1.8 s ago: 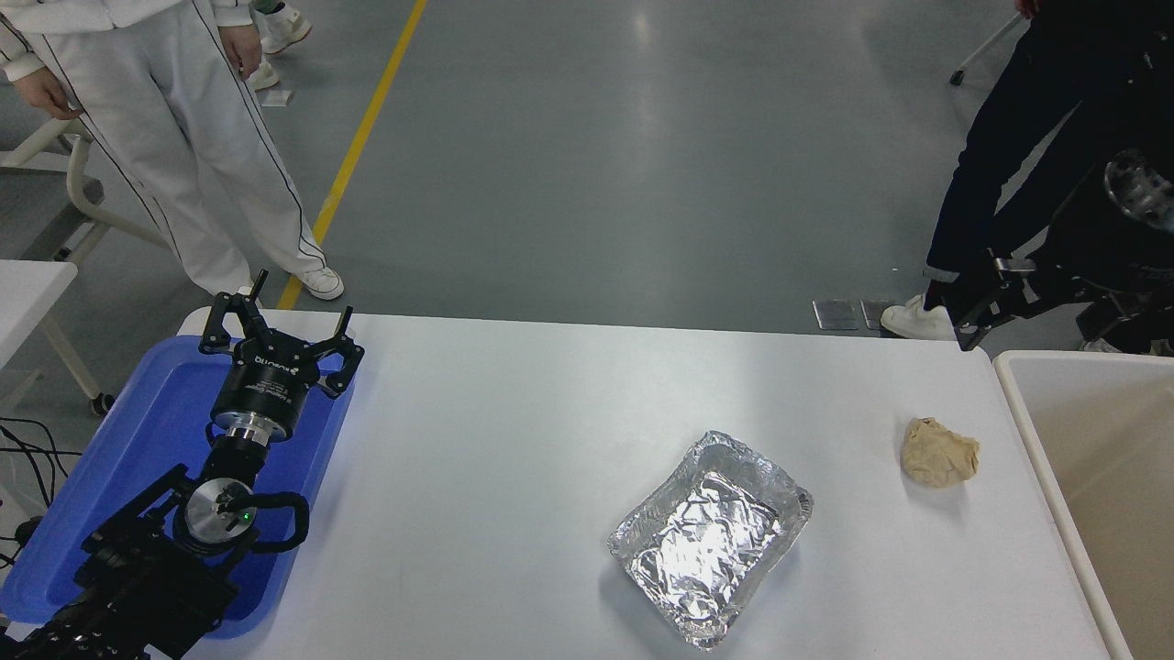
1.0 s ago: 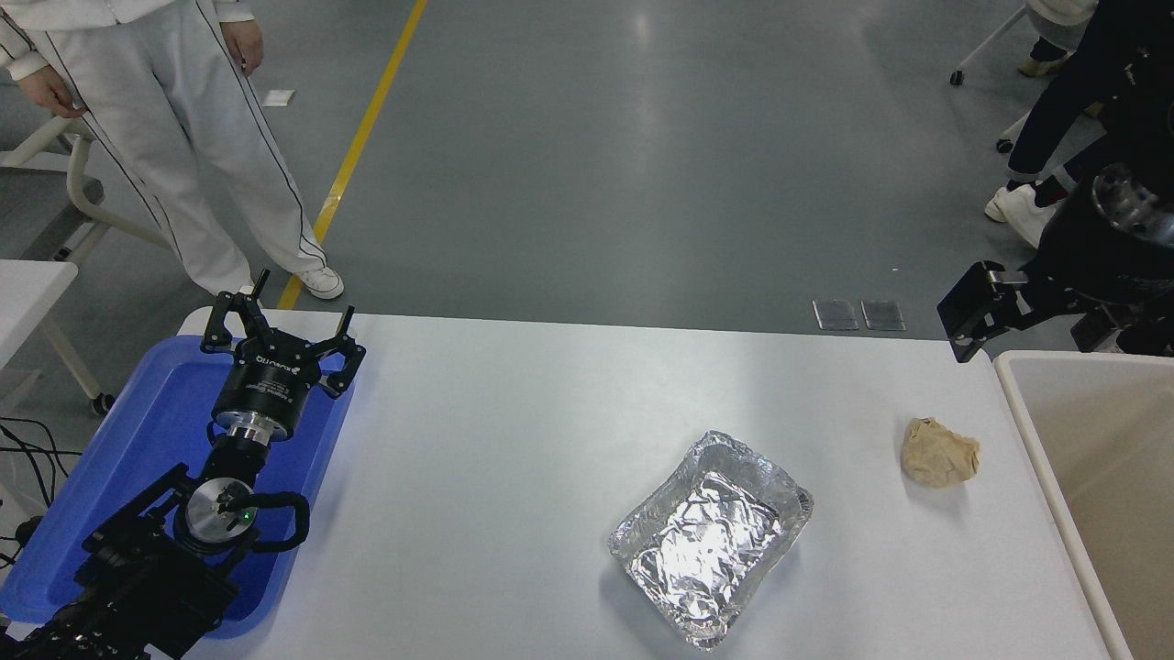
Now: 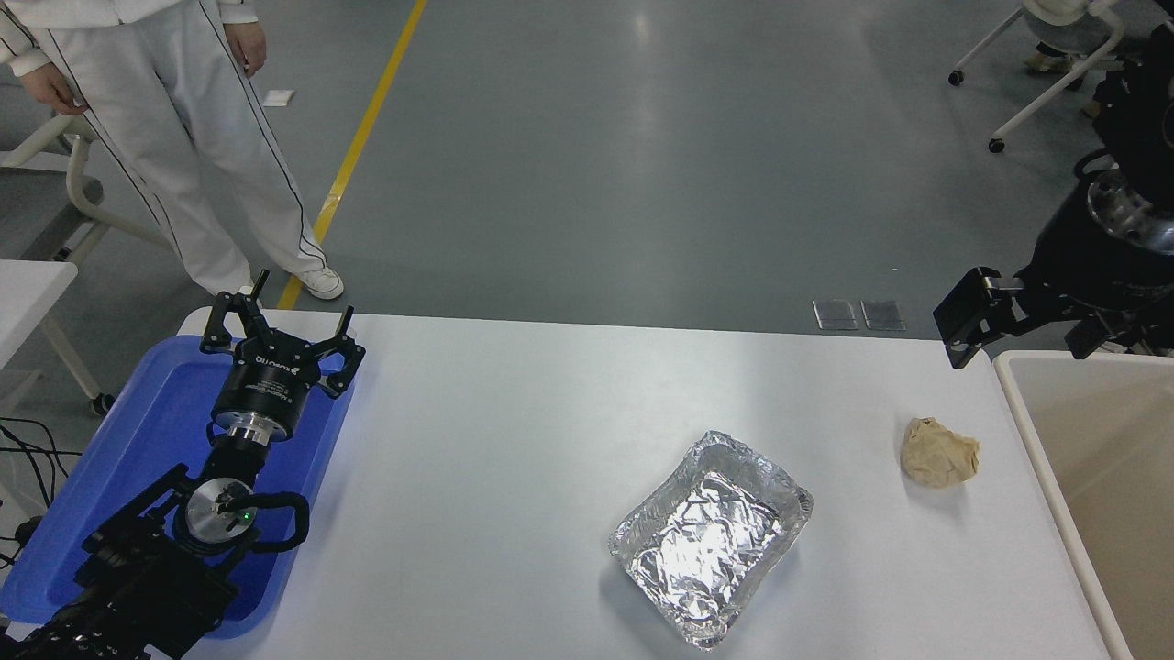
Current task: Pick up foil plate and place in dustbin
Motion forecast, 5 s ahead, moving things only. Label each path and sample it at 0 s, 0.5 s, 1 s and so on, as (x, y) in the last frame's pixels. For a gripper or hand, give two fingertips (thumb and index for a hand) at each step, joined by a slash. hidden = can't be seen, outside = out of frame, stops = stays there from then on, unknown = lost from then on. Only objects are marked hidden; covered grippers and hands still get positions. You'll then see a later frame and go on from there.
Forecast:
human hand on the left: (81, 104)/(71, 115) (80, 102)/(71, 113) (81, 104)/(72, 115) (84, 126)/(73, 137) (35, 157)/(24, 166) (20, 167)/(9, 176) (25, 168)/(14, 177) (55, 151)/(43, 161) (90, 127)/(79, 136) (133, 114)/(122, 123) (132, 115)/(121, 125)
human hand on the right: (242, 62)/(251, 75) (254, 63)/(264, 75) (263, 63)/(272, 75) (251, 65)/(258, 78) (202, 78)/(212, 93) (182, 77)/(193, 92) (182, 73)/(193, 88) (203, 65)/(213, 80) (233, 59)/(240, 71) (264, 37)/(271, 52) (259, 46)/(266, 59)
robot's right gripper: (964, 354)/(1078, 346) (941, 391)/(1048, 388) (880, 420)/(970, 422) (832, 479)/(913, 483) (790, 500)/(859, 534) (756, 512)/(818, 548) (745, 542)/(804, 579) (746, 553)/(794, 589) (754, 578)/(757, 580) (745, 597)/(745, 597) (771, 571)/(771, 571)

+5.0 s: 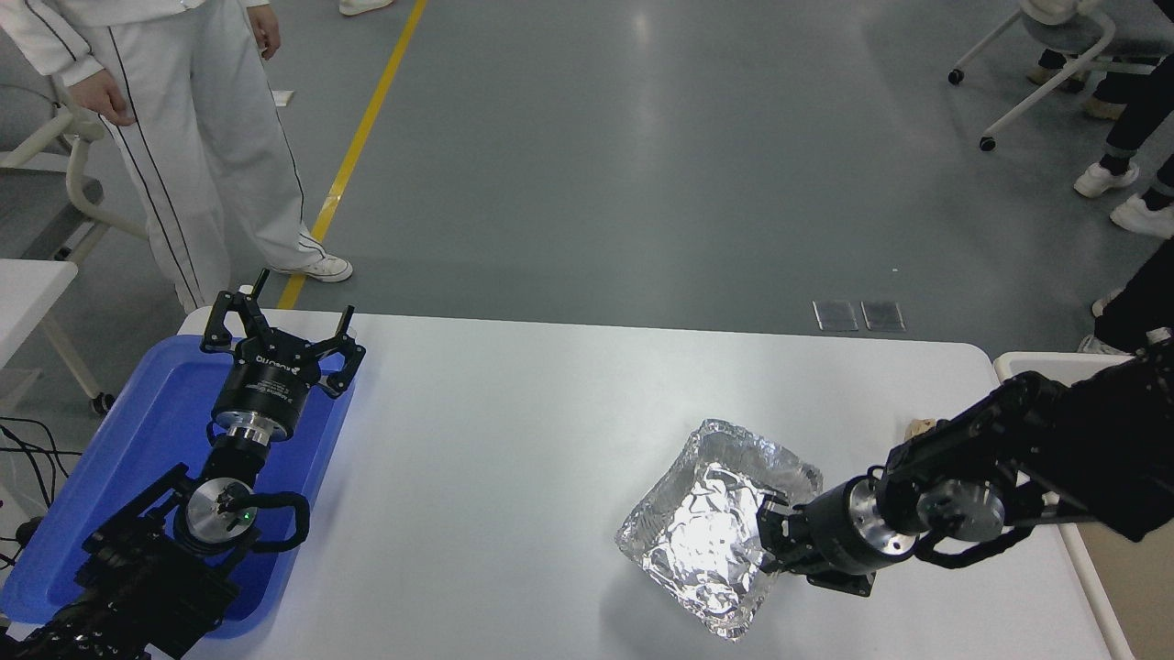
silver foil tray: (719, 526) (761, 475) (812, 430) (852, 340) (868, 311) (920, 299) (1028, 314) (1137, 351) (1172, 372) (1172, 378) (1172, 423)
human hand on the left: (132, 115)/(121, 125) (110, 128)/(99, 139) (96, 137)/(85, 148) stops
human hand on the right: (259, 46)/(266, 59) (237, 60)/(244, 73) (224, 62)/(233, 75) stops
robot's right gripper: (772, 570)/(772, 570) (831, 505)/(831, 505) (886, 446)/(886, 446) (932, 355)/(932, 355) (950, 308)/(950, 308) (996, 306)/(996, 306) (1131, 322)/(1131, 322) outside outside outside outside

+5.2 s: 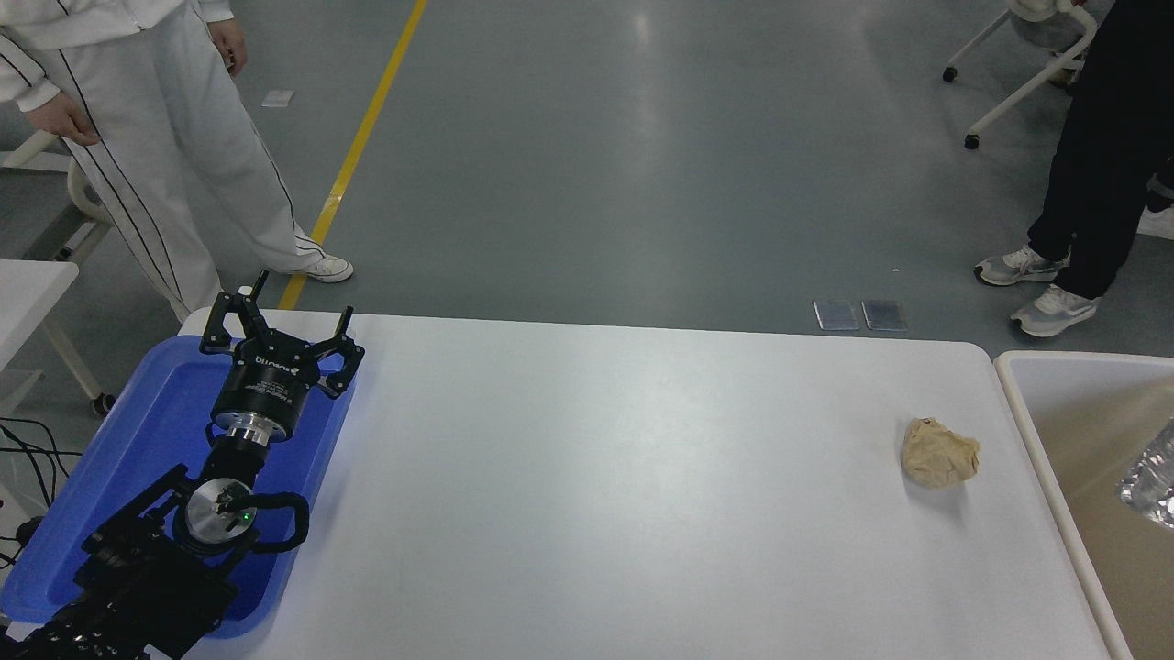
human hand on the left: (95, 134)/(84, 145) (112, 123)/(101, 132) (135, 112)/(124, 123) (128, 107)/(117, 118) (135, 113)/(123, 123) (155, 126)/(142, 135) (140, 140)/(126, 148) (139, 131)/(124, 138) (186, 85)/(171, 91) (214, 65)/(199, 73) (249, 54)/(236, 62)
human hand on the right: (228, 62)/(237, 75) (240, 56)/(247, 69) (261, 45)/(270, 57) (262, 51)/(271, 64) (252, 47)/(261, 61) (214, 31)/(223, 45) (175, 19)/(184, 32) (194, 22)/(203, 37) (227, 9)/(235, 21) (242, 0)/(249, 9) outside
robot's right gripper: outside outside outside outside outside outside outside outside (1170, 484)/outside (1080, 462)/outside (1006, 377)/(1116, 392)

